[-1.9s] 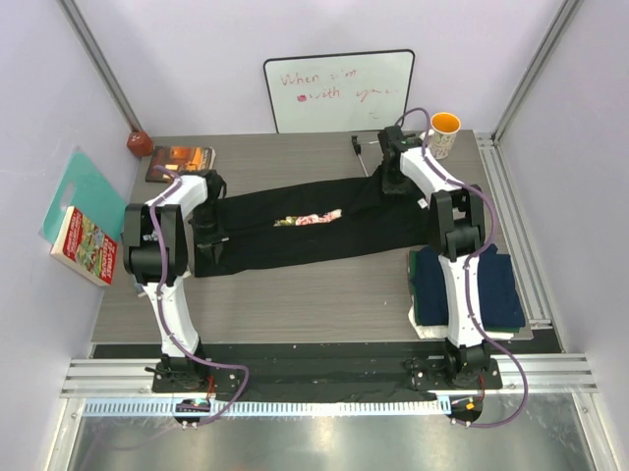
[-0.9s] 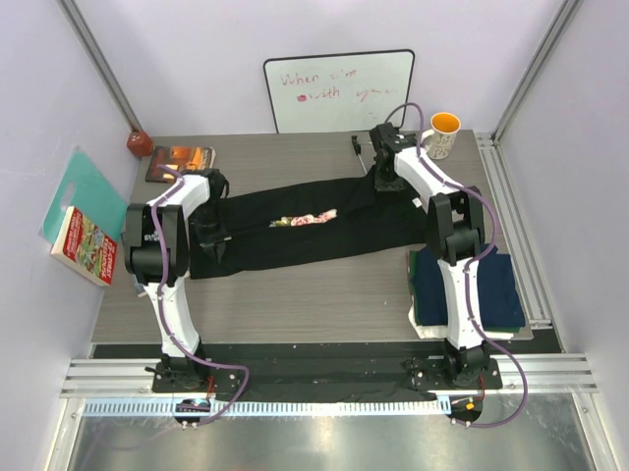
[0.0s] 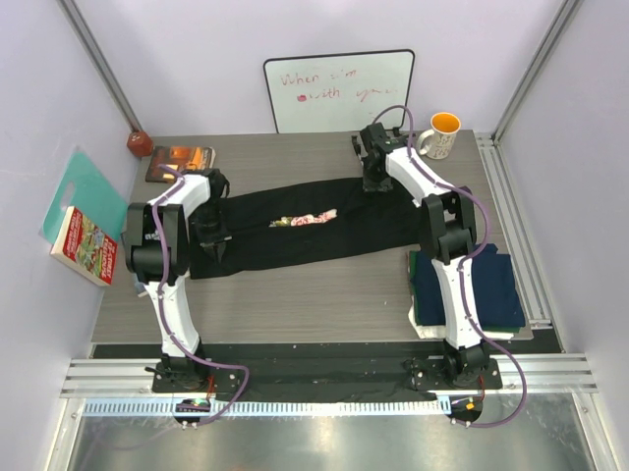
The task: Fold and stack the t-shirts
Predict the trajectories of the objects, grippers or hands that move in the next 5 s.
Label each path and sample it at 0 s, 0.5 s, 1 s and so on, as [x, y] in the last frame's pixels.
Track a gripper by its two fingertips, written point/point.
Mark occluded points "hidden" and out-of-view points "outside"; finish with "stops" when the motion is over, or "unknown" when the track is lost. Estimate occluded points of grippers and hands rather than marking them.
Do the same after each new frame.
black t-shirt with floral print: [313, 223] [313, 223] [313, 223] [313, 223] [313, 223] [313, 223] [314, 223] [314, 224] [303, 224] [291, 225] [288, 225]
robot's left gripper: [217, 261]/[219, 261] [217, 261]/[219, 261] [218, 261]/[219, 261] [218, 262]/[220, 261] [219, 262]/[220, 261] [219, 261]/[221, 261] [223, 262]/[225, 261] [223, 266]/[224, 266] [223, 279]/[225, 278] [231, 298]/[233, 298] [237, 260]/[239, 259]
robot's right gripper: [370, 196]/[373, 196] [357, 197]/[361, 198] [354, 204]/[360, 204] [356, 200]/[356, 200] [342, 180]/[348, 181] [328, 181]/[338, 181] [356, 177]/[367, 178] [368, 230]/[376, 230] [371, 235]/[371, 235] [338, 226]/[338, 226] [325, 229]/[327, 229]

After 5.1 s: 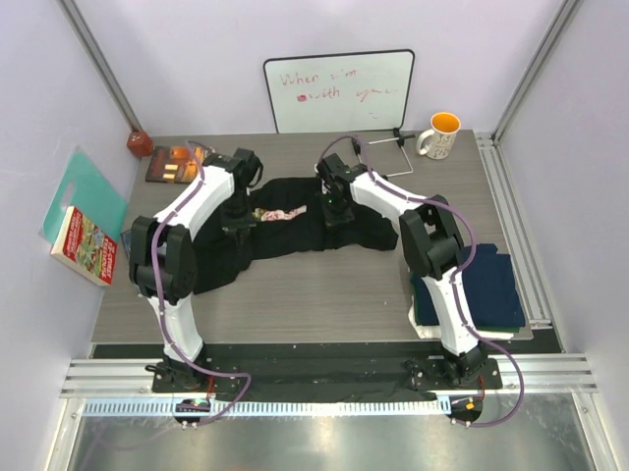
black t-shirt with floral print: [289, 225] [300, 226] [293, 232] [280, 239] [272, 241] [273, 240] [297, 231] [295, 233] [294, 234] [293, 237] [292, 245]
robot's left gripper: [238, 243]/[241, 243] [229, 256]/[231, 256] [224, 290]/[224, 290] [231, 309]/[231, 309] [246, 312]/[246, 312] [264, 302]/[264, 302] [299, 290]/[299, 290] [293, 292]/[294, 292] [268, 273]/[268, 273] [256, 287]/[256, 287] [257, 315]/[257, 315]
robot's right gripper: [329, 233]/[332, 232] [353, 231]/[355, 230] [351, 224]/[351, 224] [329, 217]/[329, 217] [307, 205]/[307, 205] [307, 187]/[311, 187] [337, 168]/[346, 170] [330, 161]/[338, 164] [334, 173]/[340, 176] [314, 270]/[321, 270] [328, 272]/[335, 271]

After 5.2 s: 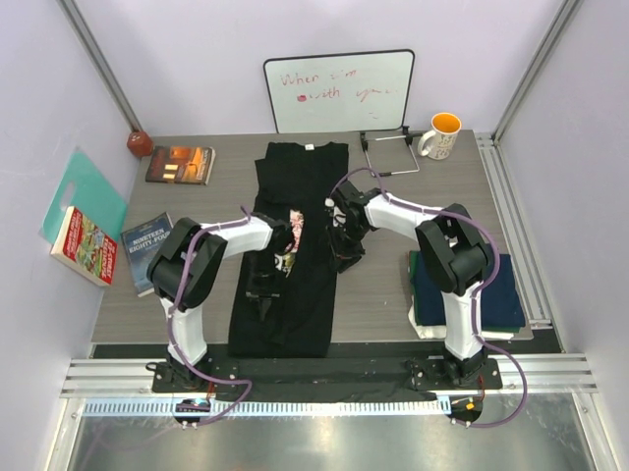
black t-shirt with floral print: [292, 249] [294, 250] [295, 250] [296, 248] [298, 242] [303, 236] stops
robot's left gripper: [264, 318]/[264, 318] [277, 288]/[277, 288] [284, 199]/[285, 199] [290, 197]/[290, 197] [292, 192]/[293, 191] [288, 187]/[290, 185] [286, 185]/[287, 183] [244, 197]/[251, 192] [248, 270]/[256, 263] [244, 303]/[255, 294] [249, 313]/[258, 303]
robot's right gripper: [333, 271]/[340, 271] [346, 238]/[355, 238] [322, 180]/[330, 180] [332, 187]/[334, 187] [322, 177]/[326, 178] [329, 169]/[336, 172] [332, 159]/[339, 164] [340, 186]/[348, 193] [346, 271]/[358, 275] [364, 317]/[377, 321] [356, 314]/[369, 318]

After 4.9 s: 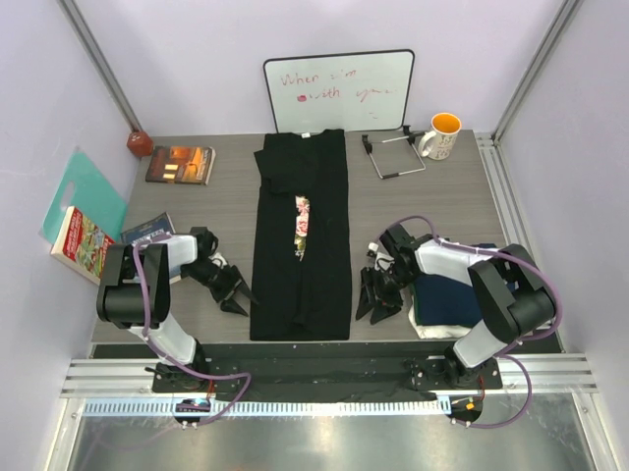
black t-shirt with floral print: [303, 235] [303, 235] [303, 235] [303, 235] [303, 235] [303, 235] [303, 233] [302, 213] [303, 197] [303, 190] [303, 188]
robot's left gripper: [249, 313]/[258, 303] [247, 311]/[257, 301] [246, 296]/[256, 287] [251, 312]/[263, 303] [259, 320]/[271, 313] [261, 321]/[268, 318] [264, 316]/[264, 316] [267, 263]/[267, 263] [265, 221]/[265, 221] [270, 198]/[270, 198] [267, 201]/[271, 198]
robot's right gripper: [357, 317]/[371, 321] [348, 309]/[361, 313] [338, 305]/[350, 310] [336, 309]/[347, 315] [333, 312]/[343, 318] [329, 318]/[335, 321] [335, 318]/[335, 318] [330, 269]/[330, 269] [337, 227]/[337, 227] [333, 200]/[333, 200] [329, 203]/[336, 209]

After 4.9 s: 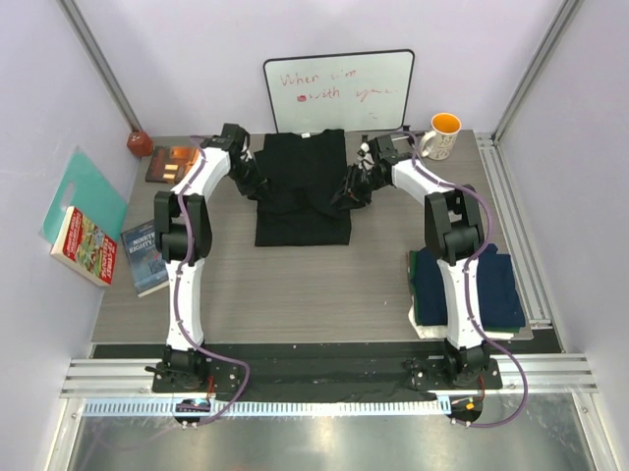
black t-shirt with floral print: [303, 188] [303, 188] [302, 186] [302, 186] [302, 186] [302, 186] [302, 186] [303, 188] [302, 202] [305, 226] [309, 247]
robot's left gripper: [268, 200]/[271, 198] [272, 192]/[272, 192] [270, 182]/[271, 181] [265, 184]/[266, 182] [260, 184]/[261, 181] [240, 173]/[242, 168] [286, 230]/[289, 227] [283, 235]/[286, 233] [286, 241]/[286, 241] [277, 290]/[277, 290] [264, 305]/[270, 305]
robot's right gripper: [331, 204]/[337, 208] [324, 193]/[325, 195] [323, 180]/[323, 181] [328, 182]/[329, 184] [334, 174]/[334, 180] [347, 170]/[346, 176] [330, 192]/[332, 196] [335, 225]/[339, 227] [333, 240]/[333, 240] [344, 275]/[344, 275] [354, 296]/[361, 295]

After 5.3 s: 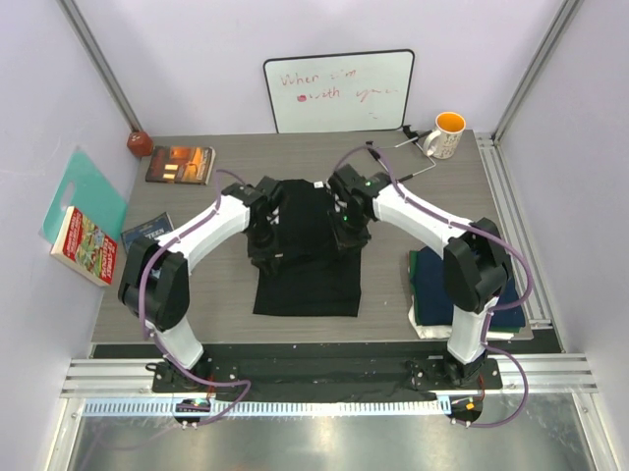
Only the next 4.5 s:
robot's left gripper: [270, 273]/[276, 272] [279, 267]/[285, 266] [288, 288]/[288, 288] [287, 291]/[287, 291] [287, 292]/[287, 292] [287, 292]/[287, 292] [287, 292]/[287, 292] [280, 290]/[280, 290] [277, 289]/[277, 289] [274, 286]/[274, 286]
robot's right gripper: [339, 257]/[346, 256] [341, 256]/[347, 255] [337, 276]/[342, 274] [327, 266]/[330, 265] [314, 241]/[317, 240] [327, 230]/[330, 230] [331, 263]/[331, 263] [325, 266]/[325, 266] [317, 244]/[317, 244] [321, 241]/[321, 241]

